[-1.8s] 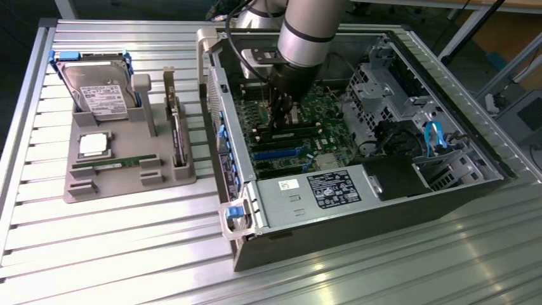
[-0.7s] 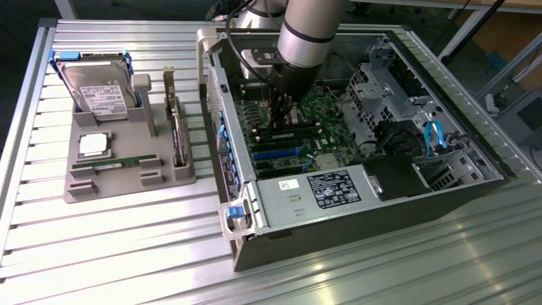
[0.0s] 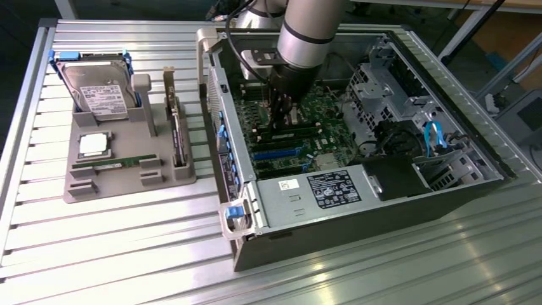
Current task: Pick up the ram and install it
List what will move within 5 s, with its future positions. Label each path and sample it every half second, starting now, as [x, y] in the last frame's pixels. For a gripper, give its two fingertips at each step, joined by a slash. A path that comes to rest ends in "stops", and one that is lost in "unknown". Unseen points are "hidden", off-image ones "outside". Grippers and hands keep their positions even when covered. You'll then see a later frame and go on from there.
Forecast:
black robot gripper: [275, 133]/[274, 130] [275, 132]/[274, 129] [276, 129]/[275, 127] [277, 124]/[276, 121] [279, 115]/[279, 113] [282, 107]/[282, 104] [285, 101]/[284, 98] [286, 100]/[285, 97] [287, 98]/[286, 96] [289, 97]/[289, 95] [295, 96]/[294, 94]

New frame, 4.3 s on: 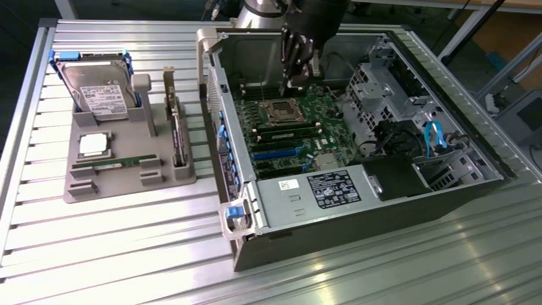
black robot gripper: [287, 97]/[286, 95] [293, 96]/[292, 94] [299, 96]/[298, 93] [304, 95]/[304, 92] [310, 94]/[309, 91] [313, 93]/[312, 90] stops

